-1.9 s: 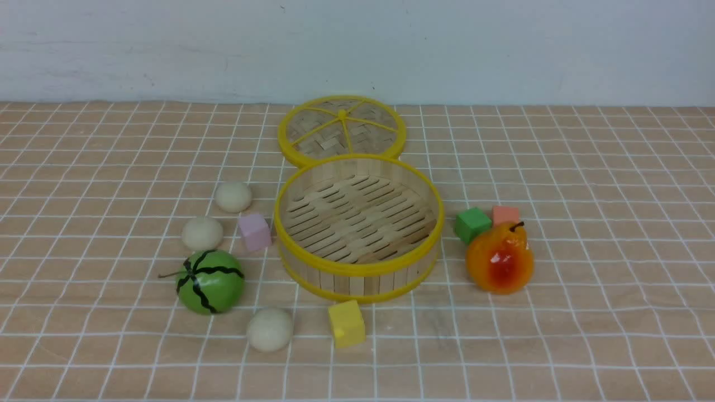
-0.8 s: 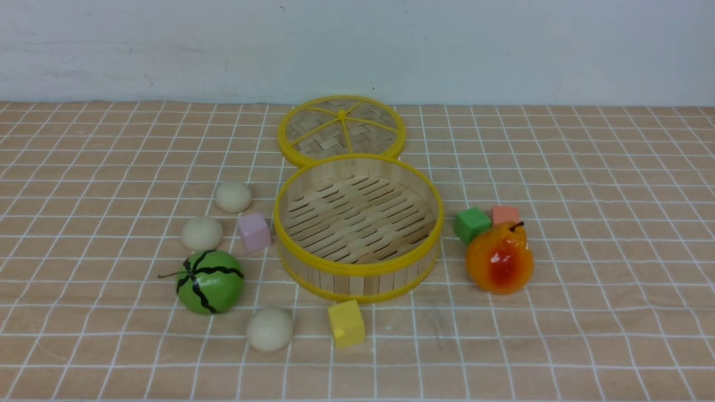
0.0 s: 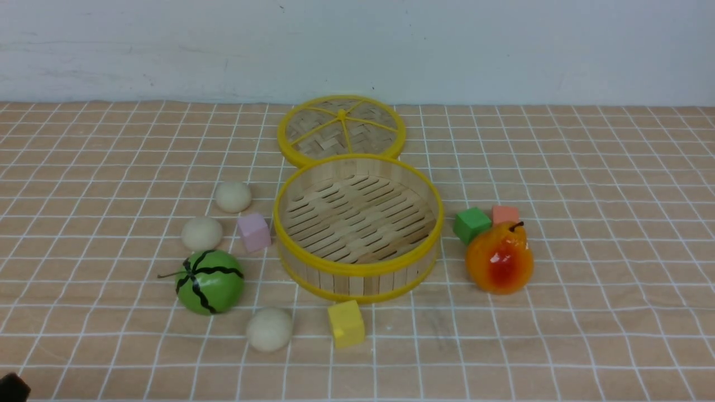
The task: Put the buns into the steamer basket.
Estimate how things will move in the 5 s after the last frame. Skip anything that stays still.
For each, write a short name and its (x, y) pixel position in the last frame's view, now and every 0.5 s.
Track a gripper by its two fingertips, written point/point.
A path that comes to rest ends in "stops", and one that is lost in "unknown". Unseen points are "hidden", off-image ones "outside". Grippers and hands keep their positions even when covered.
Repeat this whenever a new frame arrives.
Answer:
white bun: (202, 233) (202, 233) (202, 233) (202, 233) (202, 233) (202, 233) (202, 233) (197, 232) (289, 194) (343, 220) (347, 231)
robot's left gripper: outside/(3, 389) outside (53, 249)/(72, 237) (142, 252)/(164, 243) (190, 202)/(211, 198) (200, 211)/(219, 210) (203, 227)/(220, 226) (202, 220)/(203, 220) (281, 159)/(281, 159) (348, 207)/(349, 207) (333, 197)/(363, 196)

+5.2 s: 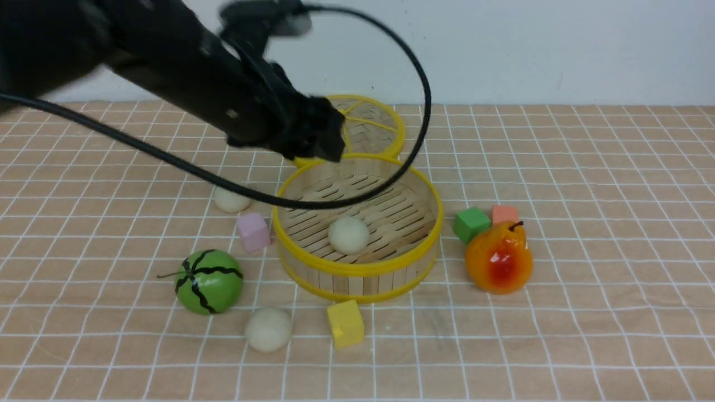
white bun: (269, 329) (269, 329) (269, 329) (269, 329) (270, 329) (301, 242) (335, 192) (358, 205) (382, 218) stops
robot's left gripper: (310, 146)/(352, 147) (242, 262)/(283, 266) (256, 287)/(286, 289) (268, 313)/(297, 317) (275, 317)/(300, 320) (299, 264)/(299, 264) (388, 184)/(388, 183) (392, 210)/(409, 209) (291, 130)/(331, 135) (199, 161)/(236, 159) (225, 178)/(249, 175)

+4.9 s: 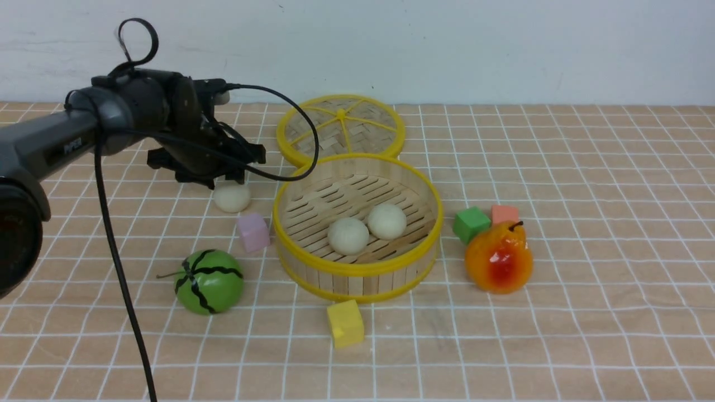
white bun: (232, 197) (227, 197) (328, 183) (330, 204) stops
robot's left gripper: (223, 177)/(251, 174) (234, 178)/(234, 178) (334, 160)/(335, 160) (315, 162)/(350, 159) outside (37, 238)/(37, 238) (14, 382)/(14, 382) (10, 376)/(10, 376) outside outside outside

